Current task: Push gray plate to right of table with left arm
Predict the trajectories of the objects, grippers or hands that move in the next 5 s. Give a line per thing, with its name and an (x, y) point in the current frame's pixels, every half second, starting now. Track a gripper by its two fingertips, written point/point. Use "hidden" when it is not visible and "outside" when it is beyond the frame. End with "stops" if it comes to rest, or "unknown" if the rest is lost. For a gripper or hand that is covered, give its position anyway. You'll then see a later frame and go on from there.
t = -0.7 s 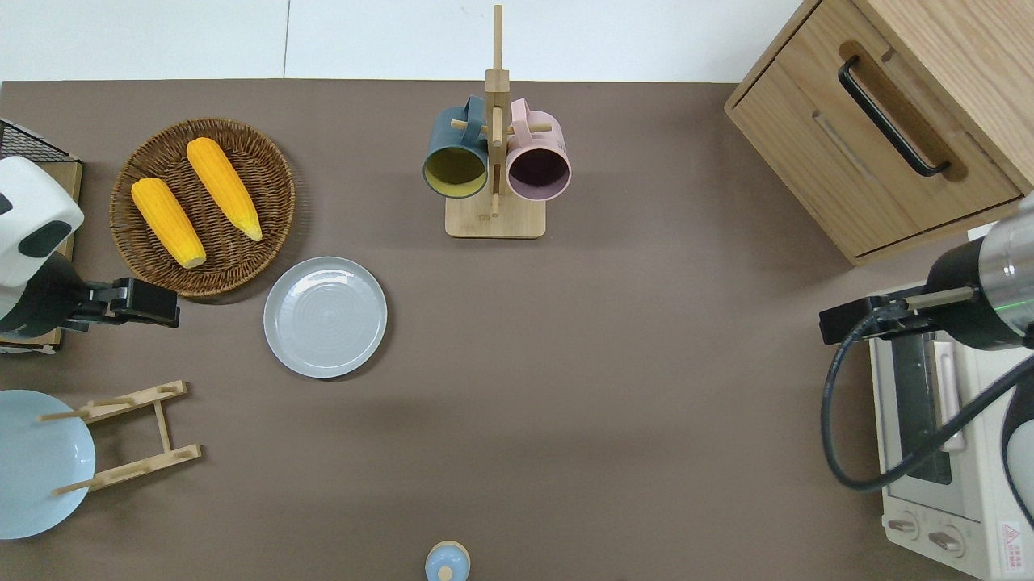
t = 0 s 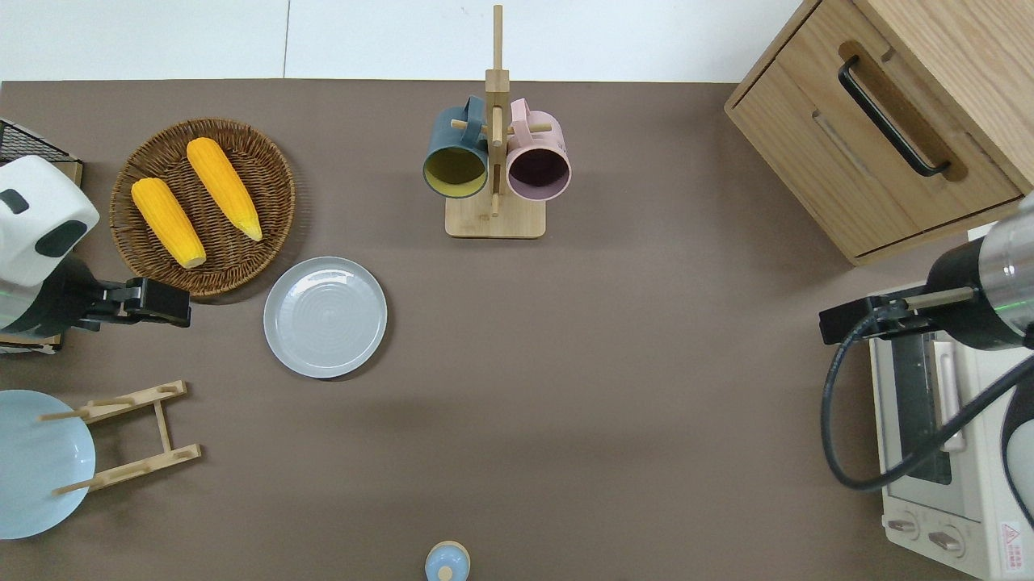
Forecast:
gray plate: (325, 316) (325, 316) (325, 316) (325, 316) (325, 316) (325, 316) (325, 316) (325, 317) (329, 323) (346, 329) (423, 336)
robot's left gripper: (184, 318)/(100, 323) (181, 319)/(97, 325) (183, 323)/(101, 331) (217, 316)/(143, 326) (251, 326)/(186, 335) (273, 335)/(214, 347) (292, 342)/(237, 355) (300, 347)/(253, 358) (282, 347)/(277, 349) (283, 346)/(280, 346) (356, 354)/(353, 354)

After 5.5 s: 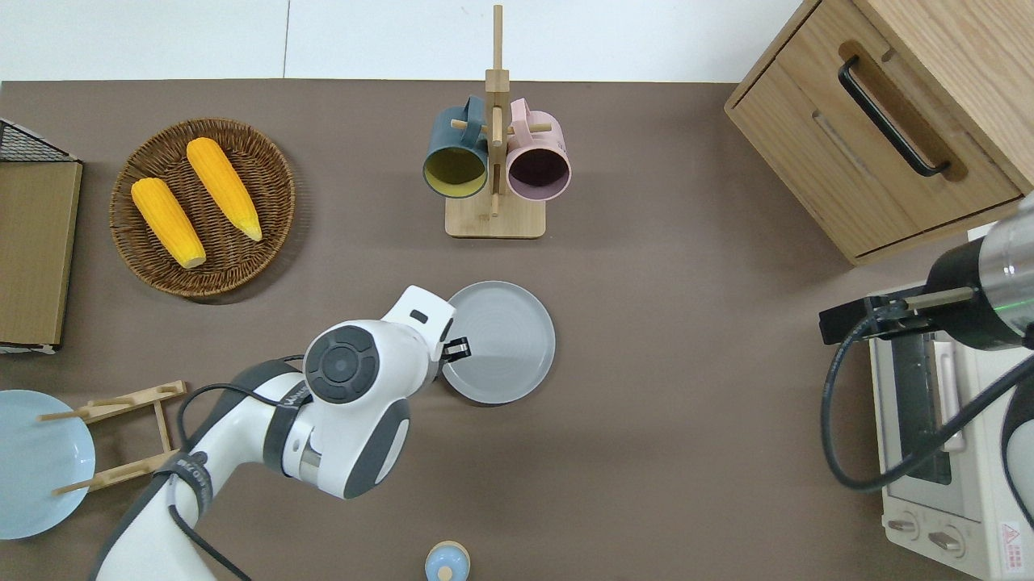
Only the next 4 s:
gray plate: (494, 342) (542, 346) (589, 350) (627, 353) stops
robot's left gripper: (440, 357)/(437, 358) (512, 366)/(510, 367) (562, 365)/(560, 366) (574, 370)/(571, 371) (580, 356)/(538, 369) (494, 329)/(434, 342) (371, 332)/(304, 336) (241, 332)/(165, 329) (160, 328)/(78, 323)

